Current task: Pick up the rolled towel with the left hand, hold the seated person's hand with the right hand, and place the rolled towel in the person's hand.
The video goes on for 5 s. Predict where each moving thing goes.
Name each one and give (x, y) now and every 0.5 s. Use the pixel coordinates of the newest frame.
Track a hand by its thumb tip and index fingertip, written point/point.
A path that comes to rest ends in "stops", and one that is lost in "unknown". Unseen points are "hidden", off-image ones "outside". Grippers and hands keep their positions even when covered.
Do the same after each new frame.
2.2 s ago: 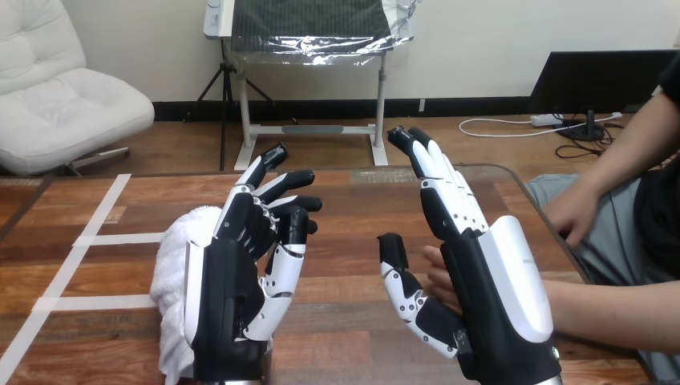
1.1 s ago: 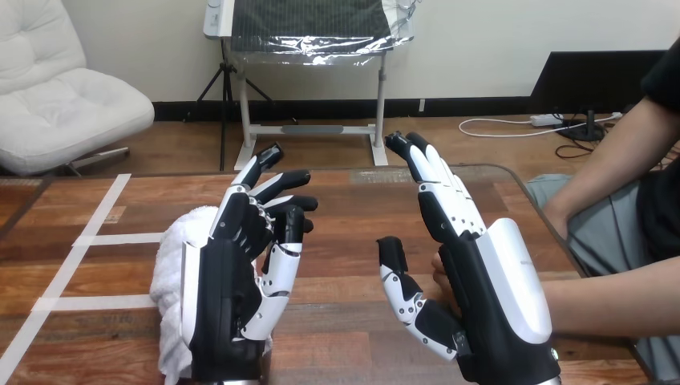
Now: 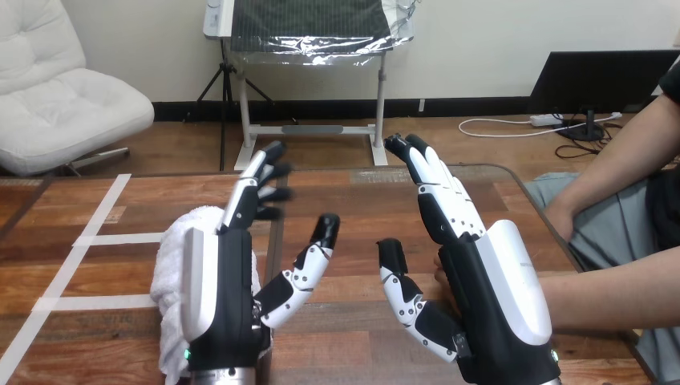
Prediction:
left robot hand: (331, 216)/(282, 145) (302, 207)/(233, 134) (272, 197)/(184, 123) (242, 188)/(135, 113) (249, 193)/(148, 130) (256, 197)/(162, 148) (266, 203)/(180, 162) (276, 216)/(193, 182) (276, 234)/(193, 205) (274, 246)/(187, 220) (271, 255)/(180, 228)

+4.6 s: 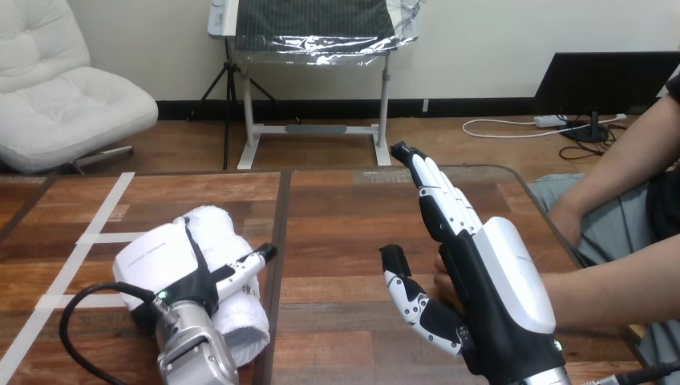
rolled white towel: (217, 289) (217, 289) (216, 290) (214, 291) (212, 293) (216, 294) (220, 295) (223, 295) (235, 296) (261, 297) (284, 295)
left robot hand: (273, 248)/(186, 222) (271, 257)/(179, 230) (268, 261)/(176, 236) (264, 264)/(174, 241) (253, 264)/(176, 240) (250, 269)/(187, 237) (252, 272)/(193, 236) (256, 273)/(203, 235) (269, 277)/(226, 236) (292, 279)/(257, 241) (304, 277)/(270, 246)
right robot hand: (390, 248)/(394, 148) (387, 250)/(389, 152) (386, 252)/(387, 155) (386, 253)/(385, 157) (387, 252)/(385, 156) (388, 249)/(384, 155) (391, 248)/(383, 158) (393, 248)/(382, 160) (394, 249)/(382, 162) (394, 251)/(382, 165) (394, 253)/(381, 169)

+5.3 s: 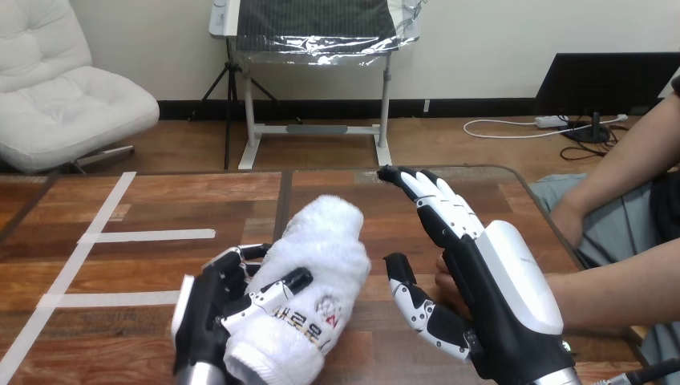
rolled white towel: (299, 294) (294, 277) (268, 258) (259, 250) (260, 245) (272, 223) (293, 216) (312, 217) (326, 217) (324, 220) (318, 219)
left robot hand: (309, 274)/(274, 249) (284, 249)/(258, 236) (245, 232)/(232, 215) (226, 224)/(225, 207) (222, 220)/(227, 202) (228, 199)/(238, 181) (246, 189)/(259, 166) (267, 188)/(279, 166) (284, 188)/(293, 170) (280, 190)/(291, 173) (274, 190)/(285, 172)
right robot hand: (394, 255)/(380, 171) (393, 253)/(379, 169) (398, 248)/(384, 163) (401, 246)/(389, 160) (405, 244)/(395, 158) (423, 248)/(423, 157) (462, 263)/(467, 165) (498, 275)/(505, 171) (531, 312)/(525, 215) (555, 338)/(530, 250) (561, 343)/(533, 257)

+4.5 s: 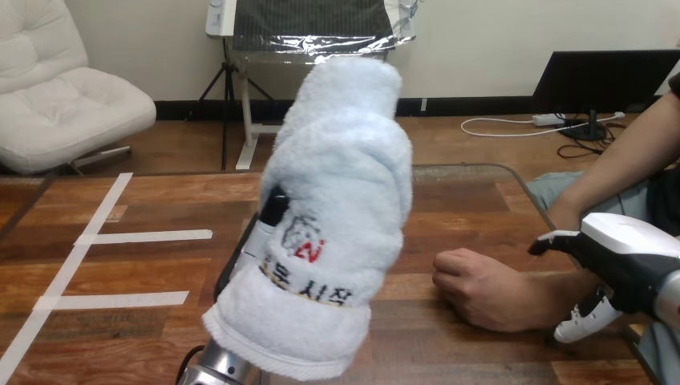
rolled white towel: (324, 220) (318, 219) (311, 218) (305, 217) (304, 218) (303, 220) (302, 221) (297, 220) (304, 228) (312, 239) (317, 253)
left robot hand: (280, 190)/(291, 173) (274, 190)/(285, 172) (267, 189)/(279, 171) (260, 188)/(273, 169) (259, 189)/(272, 171) (257, 190)/(271, 172) (256, 191)/(270, 173) (251, 191)/(265, 172) (271, 201)/(273, 179) (298, 214)/(283, 189) (316, 230)/(288, 204)
right robot hand: (555, 338)/(530, 250) (561, 343)/(533, 257) (568, 348)/(536, 265) (575, 353)/(539, 272) (577, 356)/(542, 273) (579, 358)/(545, 274) (581, 361)/(548, 274) (579, 359)/(549, 273) (573, 355)/(549, 272) (566, 350)/(549, 271) (561, 347)/(549, 270)

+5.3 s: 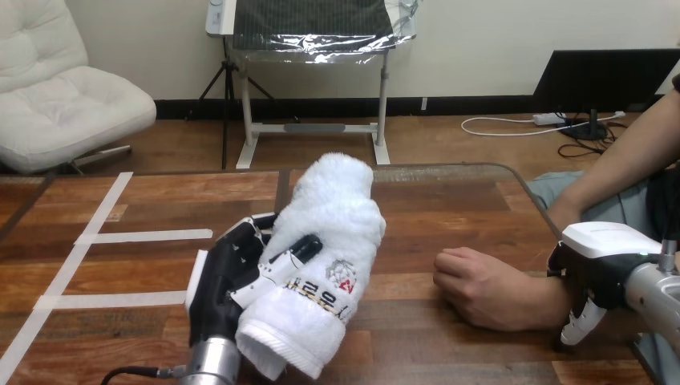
rolled white towel: (316, 266) (320, 272) (328, 262) (339, 251) (356, 239) (370, 233) (375, 233) (376, 239) (373, 242) stops
left robot hand: (318, 241)/(287, 217) (326, 248)/(296, 224) (335, 236)/(302, 216) (347, 223)/(314, 205) (364, 211)/(333, 192) (378, 205)/(351, 186) (381, 205)/(356, 186) (381, 210)/(356, 193) (377, 212)/(353, 198) stops
right robot hand: (560, 346)/(550, 270) (556, 339)/(548, 267) (552, 327)/(548, 256) (546, 310)/(546, 240) (539, 291)/(543, 217) (535, 283)/(538, 207) (532, 279)/(536, 202) (531, 281)/(535, 202) stops
human hand on the left: (454, 258)/(436, 261) (449, 258)/(431, 254) (451, 239)/(432, 230) (446, 208)/(414, 201) (435, 173)/(381, 168) (418, 178)/(374, 154) (417, 188)/(364, 168) (416, 198)/(360, 179) (415, 202)/(359, 184) (414, 202)/(361, 186) (414, 203)/(363, 189)

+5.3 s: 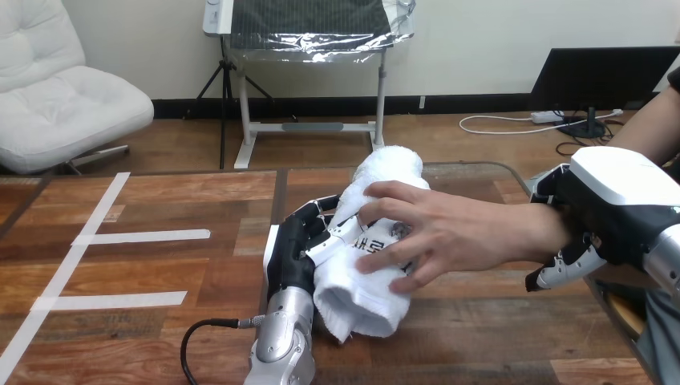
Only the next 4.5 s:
rolled white towel: (372, 242) (375, 242) (377, 243) (380, 244) (382, 244) (386, 244) (397, 239) (416, 228) (436, 213) (447, 198)
left robot hand: (375, 211)/(351, 199) (378, 208)/(352, 199) (380, 208)/(354, 199) (383, 209)/(356, 200) (387, 209)/(359, 201) (390, 208)/(362, 200) (395, 206)/(370, 196) (401, 197)/(387, 188) (411, 184)/(407, 174) (402, 163)/(424, 167)
right robot hand: (529, 285)/(532, 205) (528, 284)/(531, 204) (528, 284)/(532, 204) (530, 284)/(534, 204) (531, 283)/(535, 203) (531, 280)/(535, 200) (531, 279)/(532, 196) (530, 279)/(522, 187) (526, 276)/(507, 169) (522, 274)/(501, 157)
human hand on the left: (414, 203)/(364, 191) (416, 203)/(368, 191) (417, 203)/(370, 191) (419, 203)/(372, 192) (422, 202)/(375, 192) (425, 201)/(377, 190) (432, 196)/(385, 187) (447, 188)/(400, 178) (466, 178)/(417, 167) (482, 168)/(432, 157)

